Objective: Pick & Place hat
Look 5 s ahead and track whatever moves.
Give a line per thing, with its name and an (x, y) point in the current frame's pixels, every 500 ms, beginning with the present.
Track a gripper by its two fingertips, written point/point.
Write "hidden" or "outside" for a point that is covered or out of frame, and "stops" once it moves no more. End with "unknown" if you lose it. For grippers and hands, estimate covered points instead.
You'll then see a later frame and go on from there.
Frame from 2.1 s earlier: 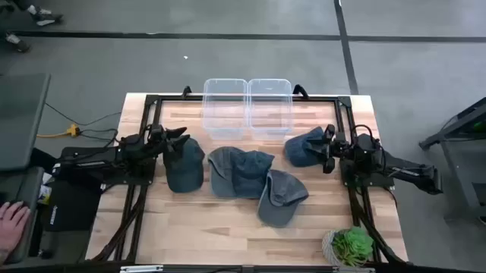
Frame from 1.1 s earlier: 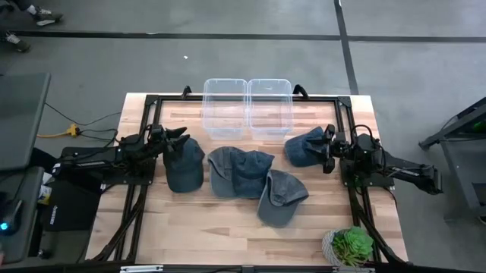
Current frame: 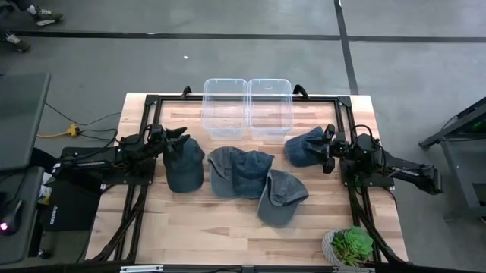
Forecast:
robot's left gripper: (187, 130)/(190, 135) (187, 130)/(190, 135) (187, 130)/(190, 135) (187, 129)/(190, 134) (179, 118)/(182, 124) (173, 118)/(178, 120) (176, 141)/(184, 140) (177, 147)/(189, 148) (176, 149)/(193, 147) (174, 152)/(190, 147) (177, 155)/(192, 149)

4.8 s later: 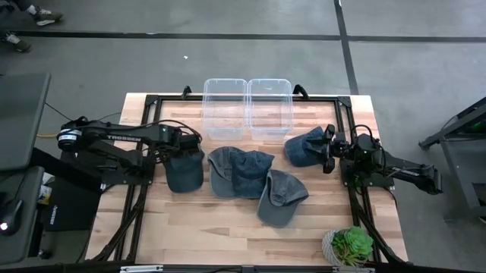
dark teal baseball cap: (184, 165) (184, 165) (183, 165) (182, 165) (184, 165) (185, 164) (180, 158) (186, 147) (192, 136) (209, 118) (225, 101)
robot's left gripper: (174, 154)/(190, 149) (177, 158)/(192, 152) (174, 160)/(190, 156) (177, 160)/(183, 158) (180, 159)/(180, 159) (183, 155)/(183, 155) (177, 147)/(177, 147) (179, 137)/(179, 137) (187, 122)/(187, 122) (206, 105)/(206, 105) (226, 83)/(226, 83)

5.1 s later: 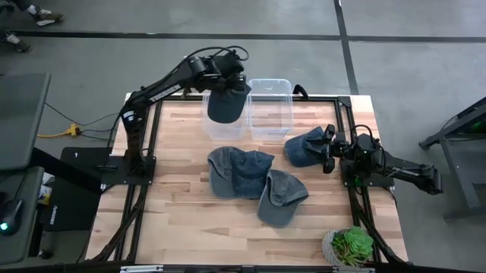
dark teal baseball cap: (228, 98) (226, 102) (226, 104) (226, 106) stops
robot's left gripper: (226, 83)/(226, 83) (226, 90)/(226, 90) (220, 92)/(220, 92) (221, 98)/(221, 98) (222, 103)/(222, 103) (224, 104)/(227, 104) (222, 101)/(231, 101) (224, 96)/(234, 97) (226, 106)/(236, 108) (233, 133)/(244, 136) (243, 147)/(254, 150)

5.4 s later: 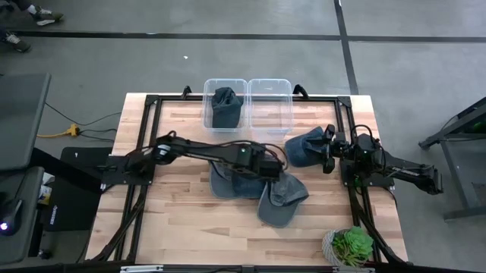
robot's left gripper: (252, 164)/(262, 168) (255, 162)/(265, 164) (252, 160)/(262, 161) (251, 167)/(260, 168) (252, 171)/(262, 171) (245, 166)/(255, 166) (248, 171)/(258, 171) (246, 170)/(256, 170) (248, 174)/(257, 174) (251, 174)/(252, 174) (253, 165)/(253, 165)

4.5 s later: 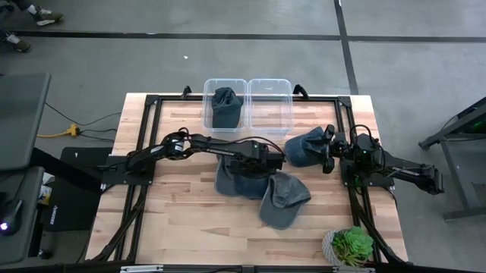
robot's left gripper: (251, 174)/(252, 174) (253, 165)/(253, 165) (253, 165)/(253, 165) (254, 166)/(254, 166) (251, 161)/(251, 161) (253, 162)/(253, 162) (250, 161)/(262, 163) (247, 160)/(265, 162) (251, 164)/(264, 166) (257, 169)/(258, 169) (256, 164)/(256, 164)

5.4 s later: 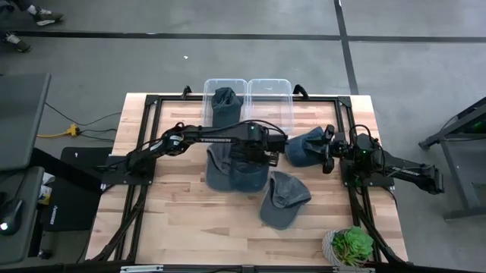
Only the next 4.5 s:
blue denim baseball cap: (249, 168) (244, 168) (242, 161) (240, 154) (233, 129) (224, 103) (222, 95) (224, 97) (225, 104) (226, 107)
robot's left gripper: (254, 161)/(254, 161) (248, 160)/(248, 160) (243, 153)/(243, 153) (242, 144)/(242, 144) (236, 121)/(236, 121) (221, 92)/(221, 92) (225, 82)/(225, 82) (227, 90)/(227, 90) (230, 96)/(230, 96) (228, 100)/(228, 100)

